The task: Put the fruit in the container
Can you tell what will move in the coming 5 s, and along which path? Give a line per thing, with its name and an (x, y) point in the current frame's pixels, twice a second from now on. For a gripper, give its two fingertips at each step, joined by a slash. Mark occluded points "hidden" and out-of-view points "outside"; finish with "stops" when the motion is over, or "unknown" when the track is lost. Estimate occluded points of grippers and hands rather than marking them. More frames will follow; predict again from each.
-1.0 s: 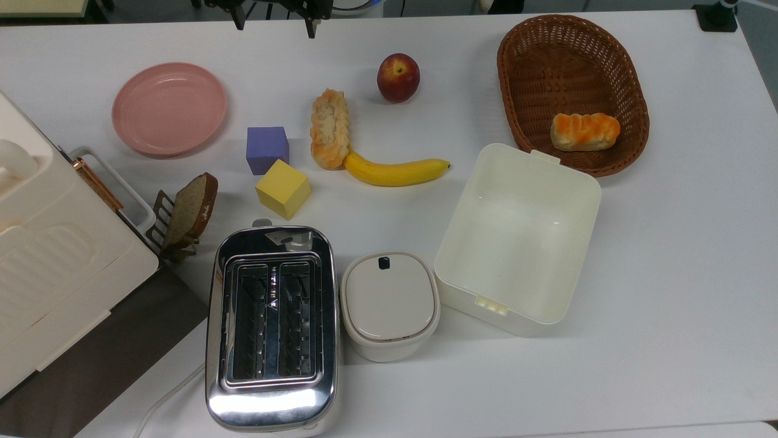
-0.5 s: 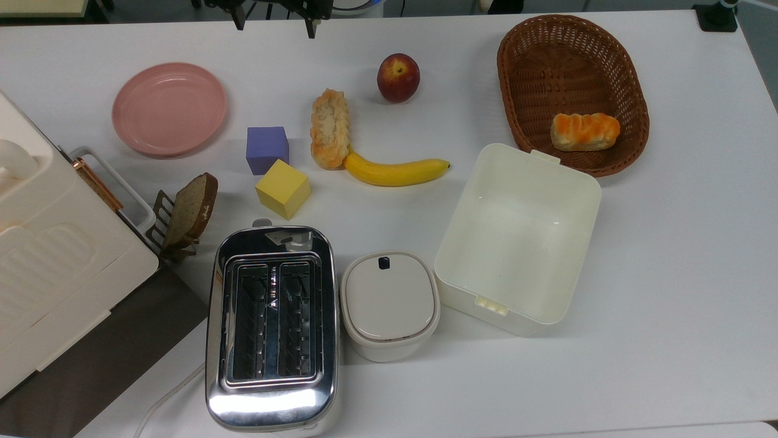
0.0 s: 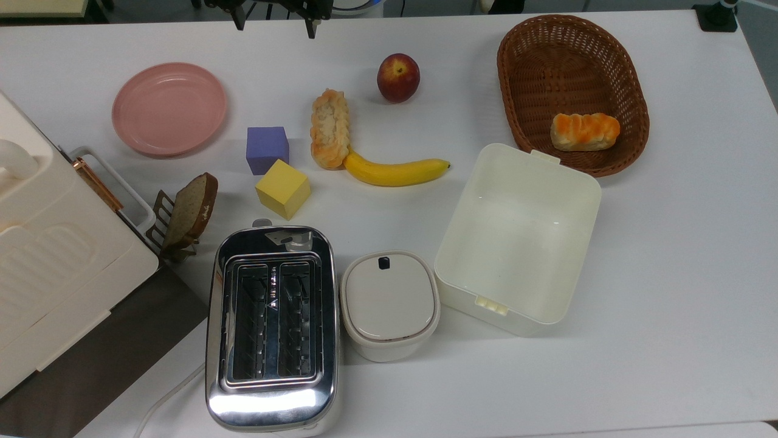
red apple: (399, 78) (399, 78) (399, 78) (399, 78) (399, 78) (401, 76) (403, 74) (401, 62) (417, 63) (468, 131) (501, 190)
gripper: (244, 24)/(309, 32) (251, 31)/(315, 39) (264, 39)/(327, 46) (324, 56)/(383, 54) (376, 63)/(427, 54) (389, 81)/(434, 70) (384, 87)/(427, 74) (384, 74)/(421, 63) (391, 68)/(438, 59) (435, 143)/(490, 151) (481, 188)/(533, 203)

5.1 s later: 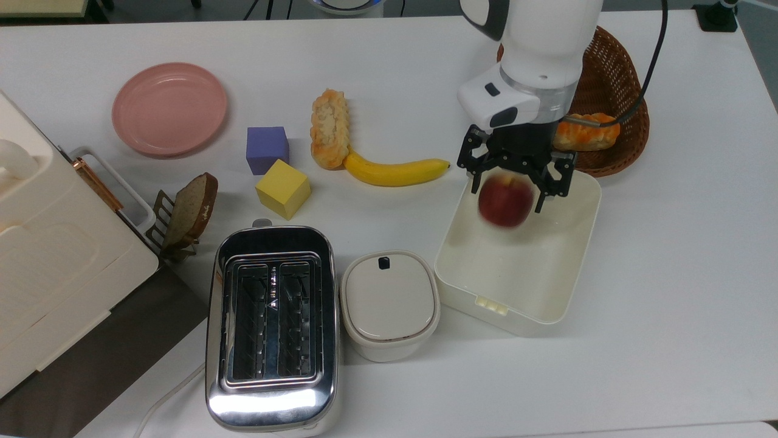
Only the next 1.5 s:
red apple: (506, 200) (489, 209) stops
gripper: (479, 190)/(535, 208) (467, 174)/(528, 192) (377, 70)/(442, 85) (299, 42)/(365, 47)

